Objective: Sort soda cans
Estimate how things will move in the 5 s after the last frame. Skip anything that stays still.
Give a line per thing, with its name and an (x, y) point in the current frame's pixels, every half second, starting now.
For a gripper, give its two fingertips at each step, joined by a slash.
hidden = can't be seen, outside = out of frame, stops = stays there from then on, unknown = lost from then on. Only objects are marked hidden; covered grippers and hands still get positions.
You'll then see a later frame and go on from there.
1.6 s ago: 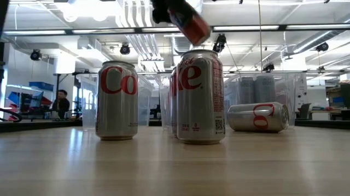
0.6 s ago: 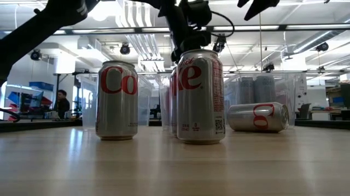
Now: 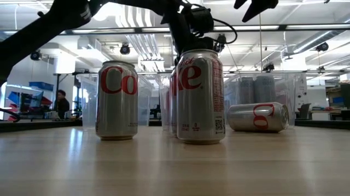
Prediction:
silver Diet Coke can: (258, 117) (258, 117) (258, 117) (258, 117) (258, 117) (258, 117) (257, 117) (253, 118) (241, 118) (249, 96) (234, 62)
robot's left gripper: (193, 83)/(198, 82) (191, 92)/(197, 92) (193, 94)/(200, 93) (186, 78)/(194, 74) (200, 24)/(204, 13) (213, 30)/(220, 19) (213, 31)/(221, 19) (203, 19)/(209, 6) (201, 21)/(208, 8) (188, 19)/(194, 5) (156, 17)/(155, 3)
robot's right gripper: (235, 9)/(242, 21) (235, 12)/(244, 24) (238, 9)/(246, 24) (247, 19)/(257, 34) (275, 69)/(284, 70) (278, 100)/(288, 100) (262, 107)/(275, 110) (258, 118)/(271, 119) (239, 123)/(251, 121) (244, 112)/(251, 112) (250, 33)/(248, 40)

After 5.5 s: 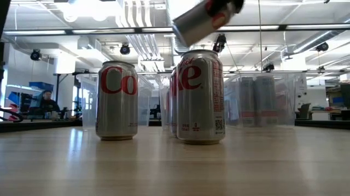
silver Diet Coke can: (203, 20) (165, 22) (153, 25) (152, 23) (151, 16) (150, 14) (147, 8) (142, 0) hidden hidden hidden
robot's left gripper: outside (133, 4)/outside (148, 24)/(137, 11) (150, 35)/(140, 25) (155, 32)/(146, 20) (157, 29)/(149, 17) (156, 16)/(151, 4) outside outside outside outside
robot's right gripper: (209, 14)/(210, 25) (166, 18)/(172, 26) (152, 19)/(161, 28) (154, 15)/(162, 23) (154, 12)/(161, 21) (153, 7)/(160, 18) outside/(160, 6) outside outside outside outside

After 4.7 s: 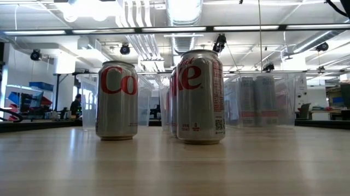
silver Diet Coke can: hidden hidden (174, 0) (175, 0) (163, 3) (149, 8) (135, 12) hidden hidden hidden hidden
robot's left gripper: outside outside outside outside outside outside (134, 9)/outside (125, 59)/(131, 57) (121, 89)/(128, 90) (121, 98)/(129, 99) (118, 100)/(127, 101)
robot's right gripper: outside outside outside/(168, 1) outside/(170, 8) outside/(168, 6) outside/(167, 6) outside outside outside outside/(205, 2) outside/(204, 1)

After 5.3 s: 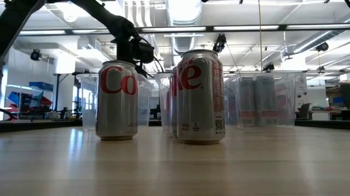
robot's left gripper: (119, 100)/(128, 101) (119, 100)/(127, 102) (117, 102)/(124, 102) (117, 102)/(124, 103) (115, 105)/(121, 106) (116, 107)/(122, 109) (113, 103)/(123, 104) (123, 67)/(134, 64) (124, 20)/outside (121, 71)/(107, 58) (128, 95)/(112, 87)
robot's right gripper: outside/(203, 0) outside outside outside outside outside outside outside (199, 12)/(210, 26) (189, 0)/(205, 19) (190, 3)/(205, 21)

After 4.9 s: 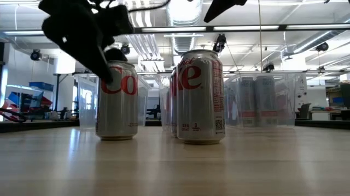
silver Diet Coke can: (117, 101) (116, 99) (130, 24) (113, 52) (112, 87) (116, 97) (119, 102) (121, 100) (124, 98) (125, 101) (126, 105)
robot's left gripper: (127, 89)/(110, 81) (131, 92)/(122, 85) (138, 21)/(131, 15) (119, 47)/(121, 46) (116, 82)/(122, 83) (120, 96)/(127, 96) (119, 94)/(123, 95) (122, 89)/(127, 88) (127, 94)/(134, 92) (129, 100)/(136, 99) (126, 99)/(135, 98)
robot's right gripper: (189, 2)/(205, 21) (192, 5)/(205, 22) outside/(206, 11) outside/(205, 14) outside/(206, 15) outside/(206, 15) outside/(206, 15) outside/(206, 15) outside/(206, 15) outside/(207, 15) outside/(207, 17)

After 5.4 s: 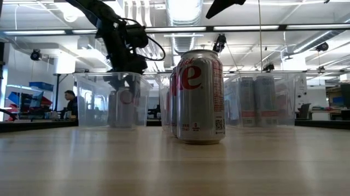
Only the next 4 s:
robot's left gripper: (127, 98)/(138, 96) (128, 95)/(139, 93) (129, 72)/(137, 64) (152, 36)/(138, 20) (182, 49)/(161, 31) (196, 58)/(174, 43) (198, 84)/(177, 73) (198, 99)/(178, 92) (203, 91)/(184, 83)
robot's right gripper: outside/(207, 17) outside/(207, 17) (195, 24)/(213, 36) (216, 26)/(227, 36) (229, 24)/(242, 39) (235, 23)/(250, 38) (233, 24)/(251, 39) stops

